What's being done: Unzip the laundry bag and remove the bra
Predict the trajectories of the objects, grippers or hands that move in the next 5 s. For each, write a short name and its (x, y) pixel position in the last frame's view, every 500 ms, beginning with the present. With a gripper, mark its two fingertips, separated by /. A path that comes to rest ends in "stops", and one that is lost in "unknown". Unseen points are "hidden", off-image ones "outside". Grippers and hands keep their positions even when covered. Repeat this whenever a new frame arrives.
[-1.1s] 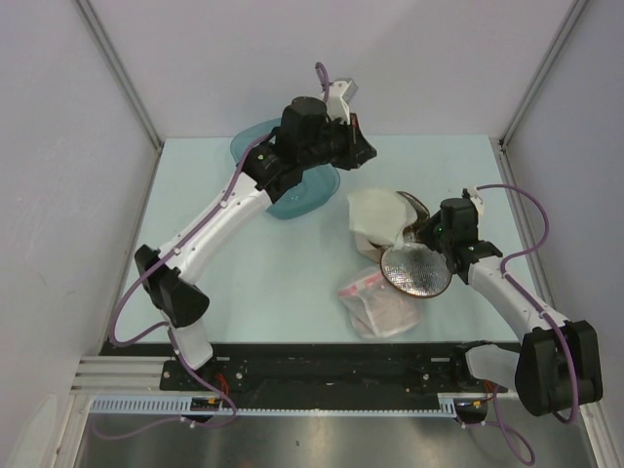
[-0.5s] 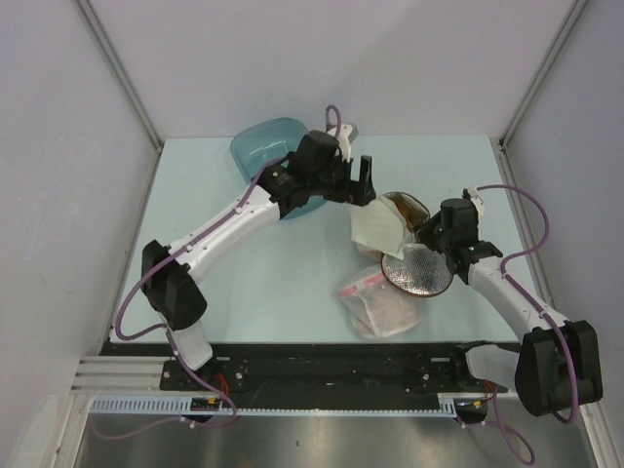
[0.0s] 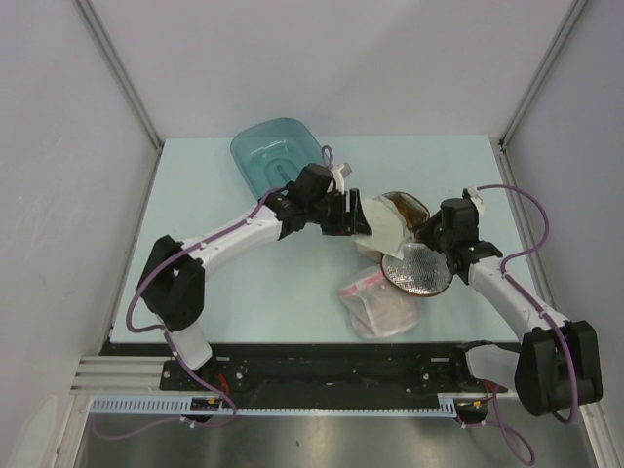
white bra: (380, 226) (380, 189) (292, 109) (291, 160) hidden hidden (289, 169) (289, 169) (289, 169) hidden (289, 169)
orange bra: (387, 222) (387, 222) (387, 222) (387, 222) (387, 222) (387, 222) (387, 222) (389, 223) (386, 224) (379, 216) (351, 147)
robot's left gripper: (353, 233)/(370, 232) (360, 185)/(360, 185) (278, 111)/(278, 111) (274, 169)/(297, 155) (336, 187)/(363, 186) (366, 211)/(390, 217) (367, 219)/(391, 226) (370, 227)/(389, 234) (384, 218)/(384, 218) (385, 171)/(385, 171) (334, 45)/(334, 45)

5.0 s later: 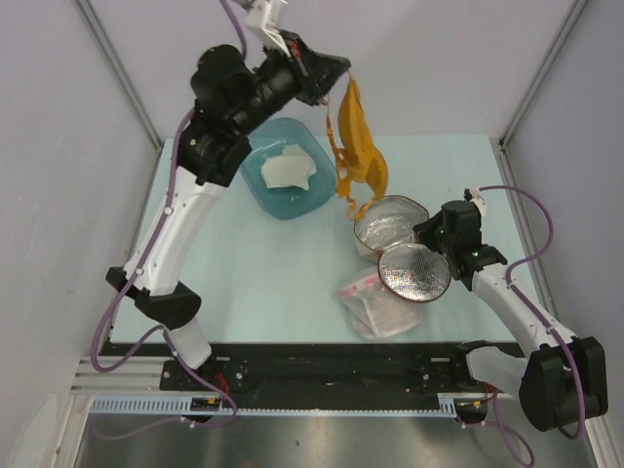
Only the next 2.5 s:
round silver-lined laundry bag: (402, 249) (402, 249) (404, 250) (425, 244) (444, 224) (450, 231)
orange bra: (360, 149) (269, 132) (291, 134) (283, 145) stops
robot's left gripper: (347, 60)/(347, 60) (281, 42)/(281, 42) (276, 76)/(276, 76) (265, 143)/(283, 133) (260, 139)/(289, 129) (283, 193)/(313, 191)
robot's right gripper: (416, 228)/(416, 228) (416, 228)/(416, 228) (419, 230)/(419, 230) (435, 225)/(435, 225) (472, 201)/(472, 201) (479, 185)/(502, 211)

